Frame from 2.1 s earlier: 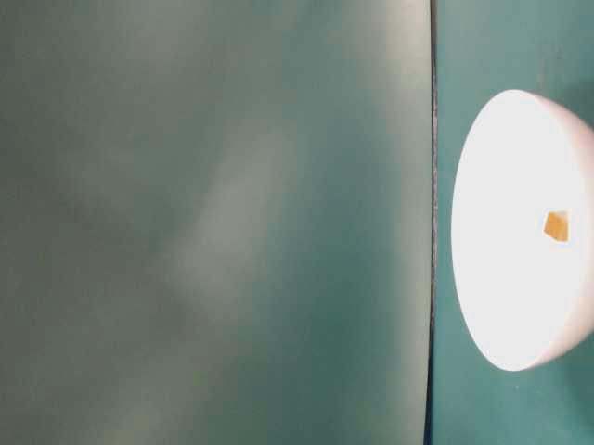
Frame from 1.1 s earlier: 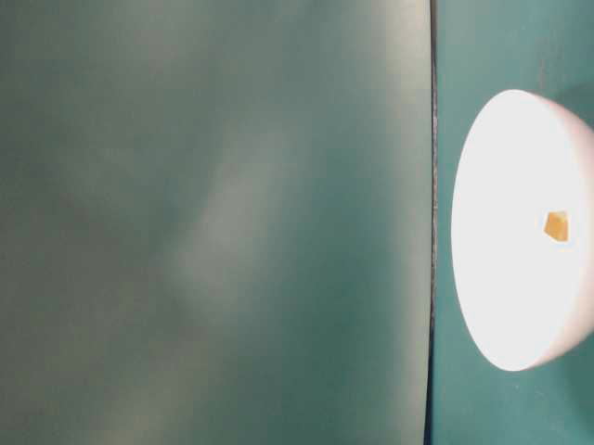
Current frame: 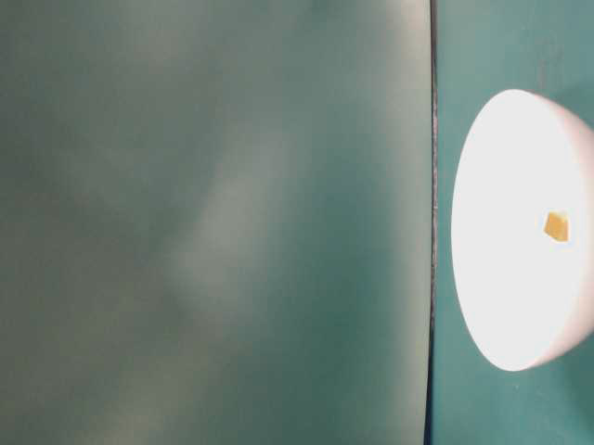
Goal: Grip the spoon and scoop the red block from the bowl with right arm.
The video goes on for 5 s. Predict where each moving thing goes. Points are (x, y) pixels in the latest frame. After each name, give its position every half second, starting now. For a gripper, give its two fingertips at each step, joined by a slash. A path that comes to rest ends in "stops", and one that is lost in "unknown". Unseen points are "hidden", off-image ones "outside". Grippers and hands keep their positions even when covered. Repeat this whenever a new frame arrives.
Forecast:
pink plastic spoon: hidden hidden hidden hidden hidden hidden hidden (407, 83) (352, 155) (296, 228) (414, 185)
robot's right gripper: outside outside outside outside outside outside outside outside (228, 34)/(256, 59) (217, 153)/(274, 137) (323, 113)/(361, 92)

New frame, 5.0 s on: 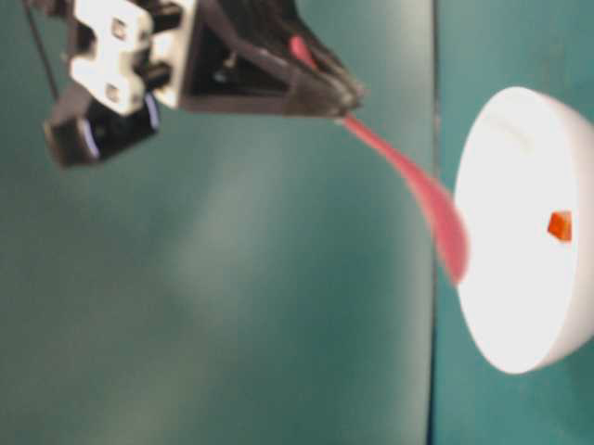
pink plastic spoon: (418, 184) (460, 168) (502, 153) (526, 152) (536, 160) (534, 153) (528, 142) (510, 119) (519, 127) (523, 186) (507, 249)
small red-orange block: (558, 226) (559, 229) (559, 231) hidden hidden hidden (575, 221) (575, 221) (575, 226) (563, 282) (540, 334)
white bowl: (527, 230) (527, 230) (527, 230) (527, 230) (527, 230) (527, 230) (527, 230) (527, 230) (527, 230) (527, 234) (525, 245)
robot's right gripper: (326, 114)/(363, 92) (395, 101)/(398, 80) (437, 96)/(429, 79) (450, 159)/(442, 136) (482, 126)/(468, 110) (476, 166)/(464, 146) (480, 133)/(468, 115) (445, 93)/(433, 80) (462, 101)/(448, 86) (470, 158)/(456, 138) (448, 226)/(440, 198)

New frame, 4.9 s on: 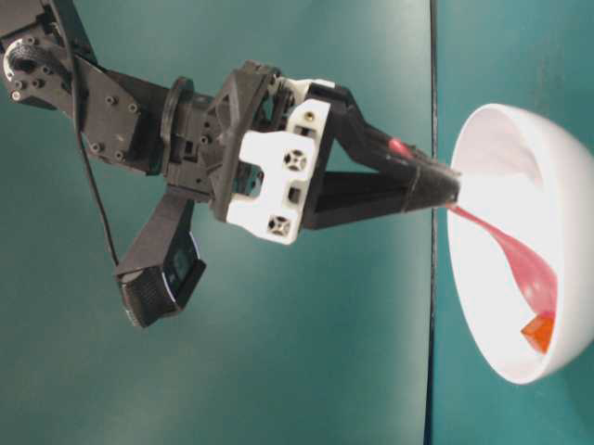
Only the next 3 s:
pink plastic spoon: (508, 246) (501, 265) (487, 237) (432, 188) (317, 194) (285, 193) (258, 191)
small red-orange block: (541, 333) (533, 340) (511, 322) (441, 254) (313, 263) (282, 261) (255, 259)
robot's right gripper: (451, 218)/(442, 192) (444, 234)/(437, 206) (441, 202)/(437, 180) (393, 112)/(400, 103) (233, 113)/(265, 108) (188, 106)/(226, 103) (192, 102)/(229, 101)

